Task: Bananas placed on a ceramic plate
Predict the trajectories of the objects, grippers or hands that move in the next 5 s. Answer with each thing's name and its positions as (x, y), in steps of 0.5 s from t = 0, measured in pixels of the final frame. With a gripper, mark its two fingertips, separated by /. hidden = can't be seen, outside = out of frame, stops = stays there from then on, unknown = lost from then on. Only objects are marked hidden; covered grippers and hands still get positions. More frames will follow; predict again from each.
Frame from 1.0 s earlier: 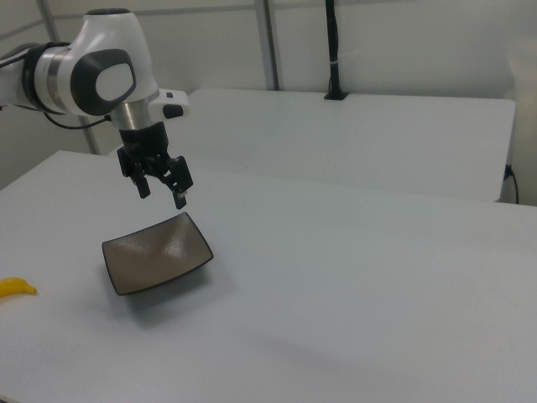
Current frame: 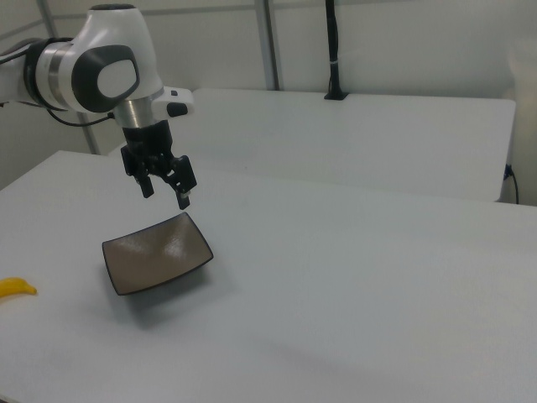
yellow banana: (8, 289) (8, 289) (8, 289) (8, 289) (8, 289) (8, 289) (9, 289) (10, 290) (18, 276) (27, 261) (53, 245)
gripper: (184, 205)/(152, 195) (176, 199)/(144, 185) (112, 200)/(84, 186) (52, 219)/(25, 206) (10, 245)/outside (6, 285)/outside outside outside outside (7, 282)/outside (64, 250)/(53, 250)

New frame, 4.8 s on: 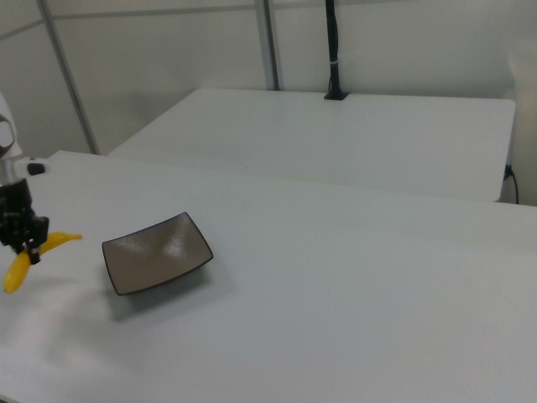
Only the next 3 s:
yellow banana: (32, 254) (76, 236) (121, 219) (146, 233) (161, 252) stops
gripper: (36, 262)/(25, 262) (85, 246)/(75, 246) (128, 225)/(118, 223) (148, 223)/(125, 214) (155, 206)/(128, 199) (160, 201)/(129, 200) (175, 190)/(142, 185)

